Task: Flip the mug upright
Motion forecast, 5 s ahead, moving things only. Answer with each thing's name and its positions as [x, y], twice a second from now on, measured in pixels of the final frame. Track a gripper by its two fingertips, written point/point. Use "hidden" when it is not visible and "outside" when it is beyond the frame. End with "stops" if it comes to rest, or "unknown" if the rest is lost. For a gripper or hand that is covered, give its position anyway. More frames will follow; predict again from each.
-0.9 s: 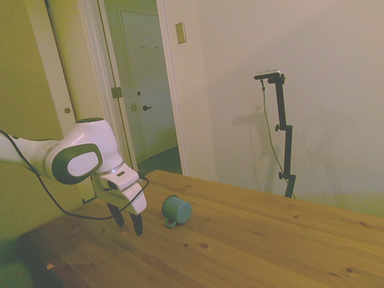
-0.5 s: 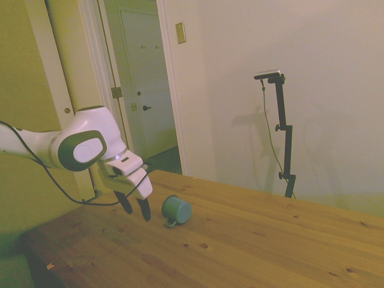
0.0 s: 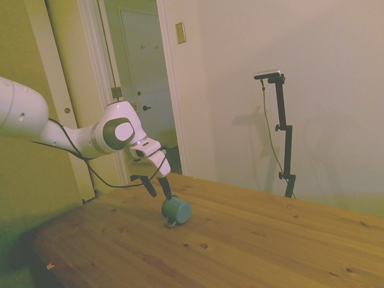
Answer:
teal enamel mug: [176, 211] [176, 211] [176, 211] [176, 211] [176, 211] [176, 211] [177, 211] [178, 212] [181, 214] [184, 215] [184, 210]
gripper: [168, 198]/[155, 195] [169, 191]/[157, 190] [166, 191]/[156, 194] [170, 194]/[162, 198] [173, 192]/[167, 200] [176, 193]/[171, 202] [178, 193]/[175, 203] [179, 193]/[176, 203] [180, 196]/[177, 203] [182, 201]/[181, 204] [182, 198]/[182, 198]

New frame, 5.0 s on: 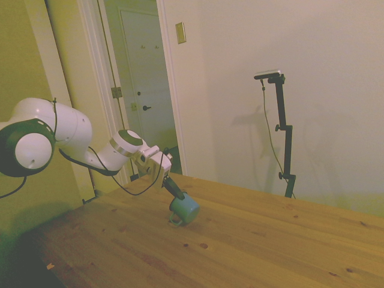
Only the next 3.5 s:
teal enamel mug: [184, 209] [181, 193] [177, 194] [172, 200] [170, 204] stops
gripper: [182, 196]/[182, 196] [182, 180]/[182, 180] [179, 186]/[178, 186] [176, 193]/[176, 193] [176, 202]/[176, 202] [175, 203]/[175, 203] [176, 202]/[174, 200] [161, 194]/[153, 190]

